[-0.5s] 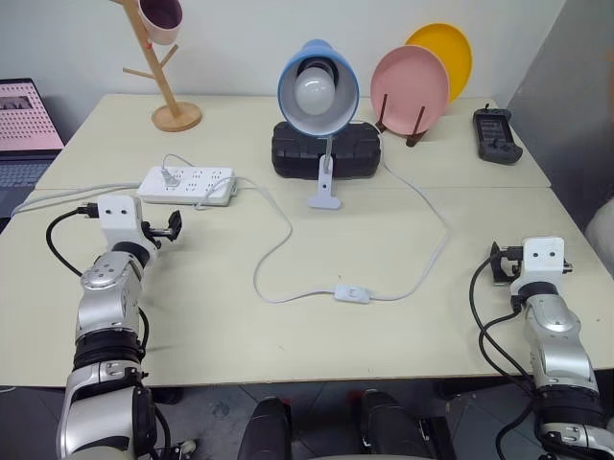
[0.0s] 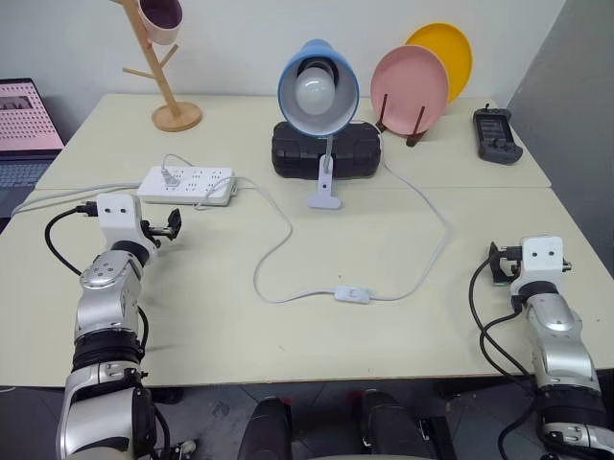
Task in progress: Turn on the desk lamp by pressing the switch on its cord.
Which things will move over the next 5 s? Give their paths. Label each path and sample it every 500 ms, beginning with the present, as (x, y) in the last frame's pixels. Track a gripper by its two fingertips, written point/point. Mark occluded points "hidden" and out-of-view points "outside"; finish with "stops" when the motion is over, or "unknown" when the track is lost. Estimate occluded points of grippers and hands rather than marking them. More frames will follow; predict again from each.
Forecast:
white inline cord switch: (352, 294) (351, 295) (351, 296) (350, 295) (349, 295) (349, 256) (348, 226) (341, 237) (339, 238) (336, 236) (334, 236)
left gripper: (133, 221)/(143, 227) (185, 243)/(196, 264) (236, 266)/(248, 301) (269, 278)/(283, 322) (274, 279)/(289, 324) (287, 265)/(306, 297) (300, 253)/(325, 268) (327, 239)/(347, 240) (335, 237)/(352, 229) (336, 238)/(349, 230) (335, 239)/(345, 232)
right gripper: (525, 261)/(516, 267) (466, 265)/(458, 286) (408, 270)/(400, 305) (367, 276)/(359, 317) (357, 283)/(353, 308) (357, 251)/(351, 269) (357, 226)/(349, 240) (350, 233)/(343, 249) (348, 235)/(340, 252) (346, 233)/(338, 250) (344, 233)/(336, 251)

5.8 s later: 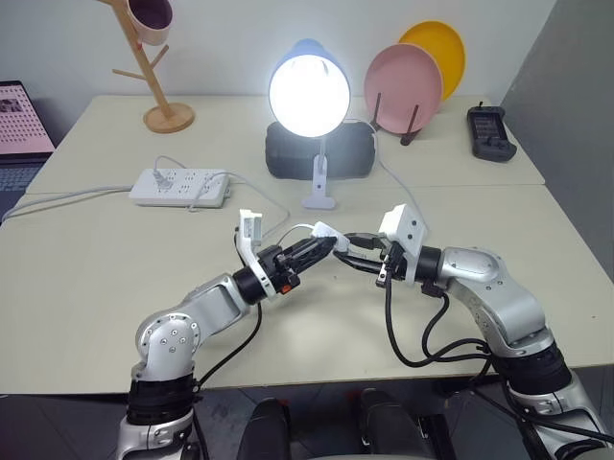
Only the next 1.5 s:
white inline cord switch: (331, 237) (335, 238) (341, 243) (346, 247)
left gripper: (334, 242)/(338, 238) (305, 240)/(314, 250) (275, 230)/(291, 254) (251, 222)/(272, 258)
right gripper: (341, 235)/(333, 252) (352, 233)/(343, 257) (366, 234)/(355, 266) (378, 235)/(366, 274)

